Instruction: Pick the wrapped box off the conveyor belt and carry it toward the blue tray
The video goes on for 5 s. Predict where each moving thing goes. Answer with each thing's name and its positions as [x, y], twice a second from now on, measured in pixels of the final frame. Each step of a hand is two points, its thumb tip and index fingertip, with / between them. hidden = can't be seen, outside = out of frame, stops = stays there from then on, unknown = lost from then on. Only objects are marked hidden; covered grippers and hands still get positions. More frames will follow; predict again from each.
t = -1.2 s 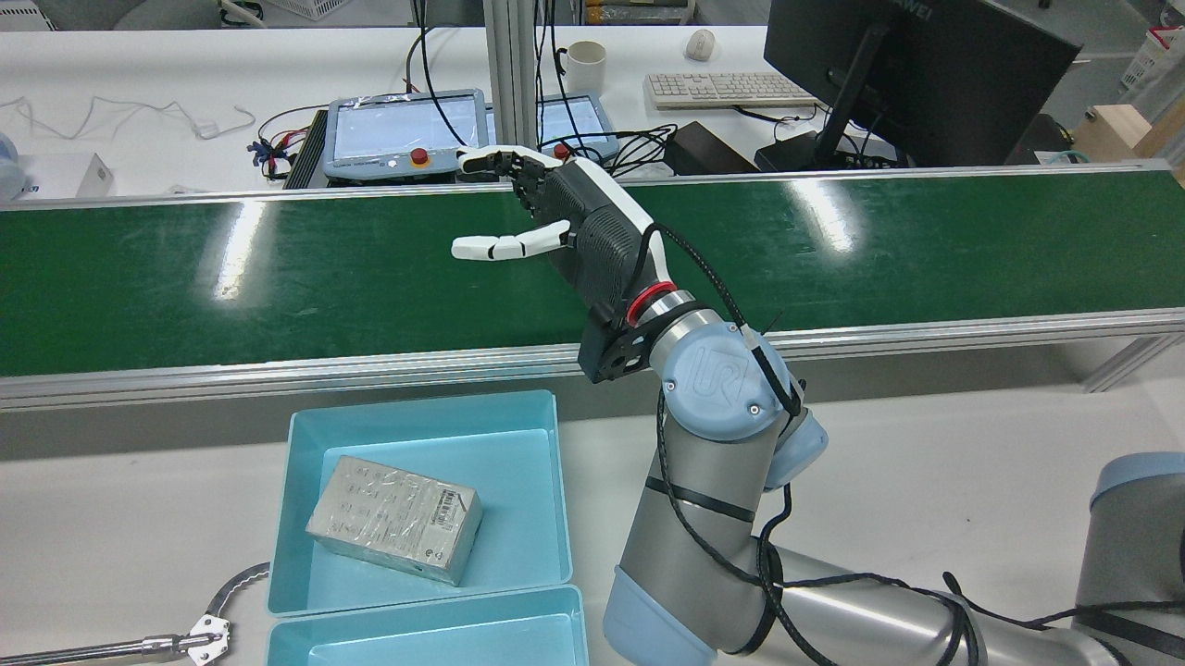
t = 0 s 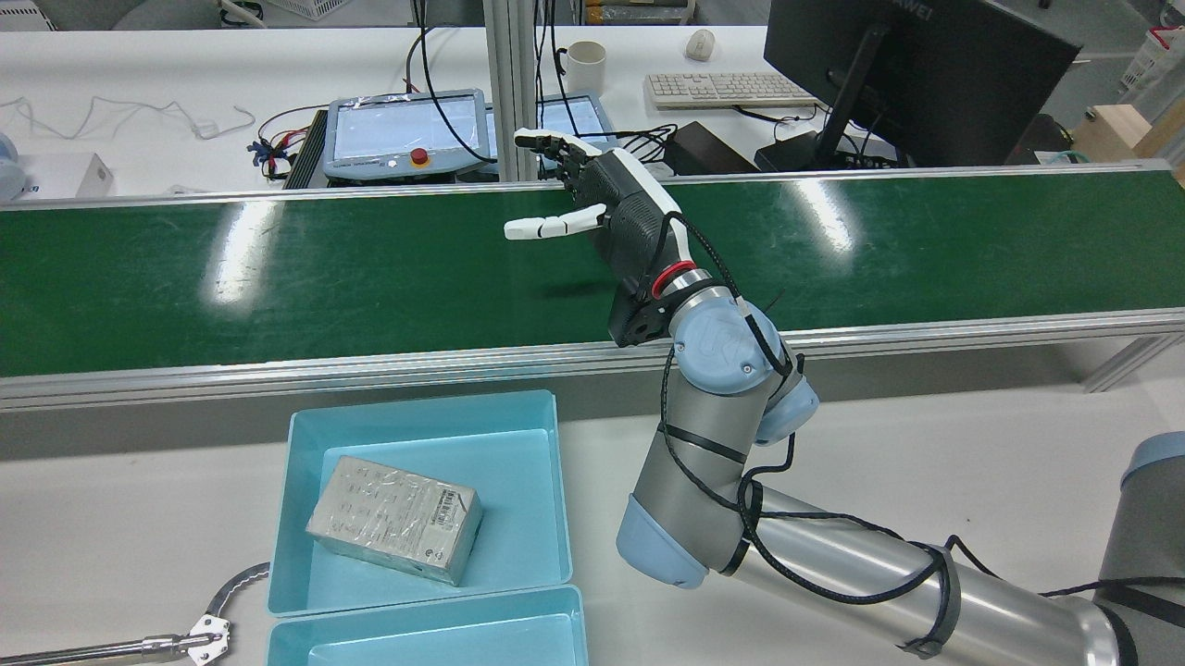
plastic-wrapped white box: hidden [20, 268] [29, 258] [48, 243] [95, 233] [154, 230] [209, 228] [235, 228] [293, 225] [352, 222] [418, 219]
black and white robot hand: [507, 231]/[515, 137] [514, 237]/[523, 141] [519, 239]/[528, 142] [524, 236]/[534, 141] [530, 228]/[541, 134] [535, 223]/[546, 129] [537, 222]/[548, 129] [537, 222]/[548, 129] [535, 225]/[546, 133] [533, 228]/[544, 137] [528, 241]/[539, 148]

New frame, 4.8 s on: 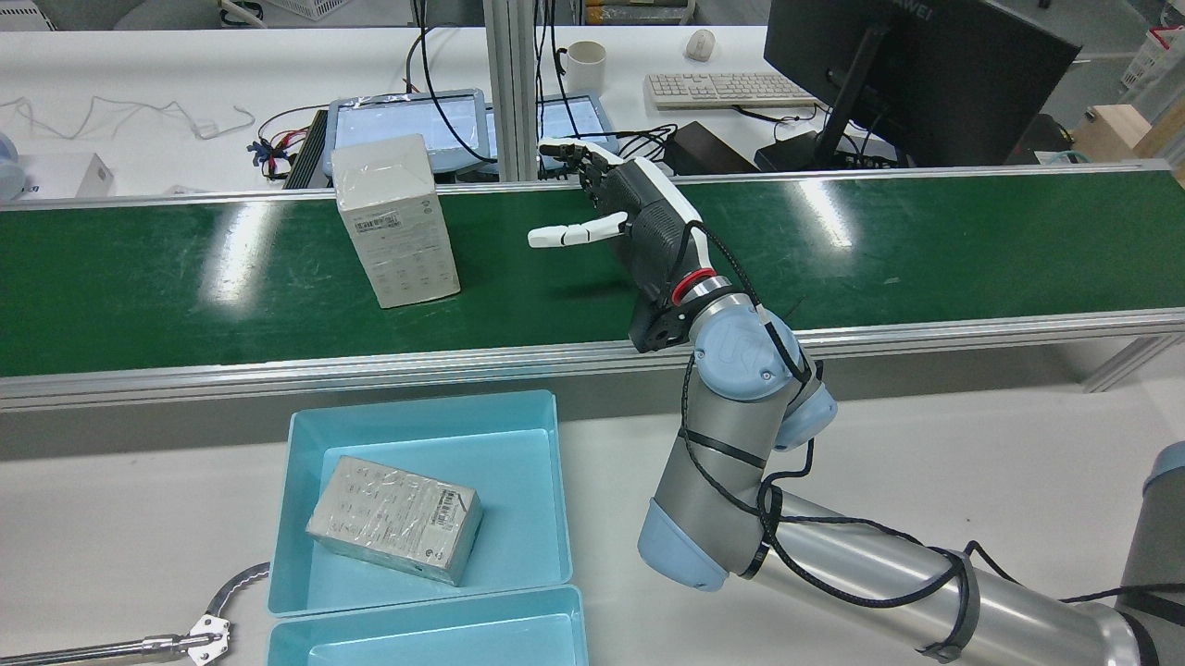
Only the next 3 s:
plastic-wrapped white box: [396, 220] [451, 218] [506, 216] [539, 209] [539, 183] [481, 312] [458, 380]
black and white robot hand: [530, 239]/[541, 146] [526, 244]/[537, 151] [522, 249]/[533, 156] [519, 249]/[532, 156] [512, 237]/[536, 143] [470, 392]/[478, 271] [440, 455]/[458, 333]

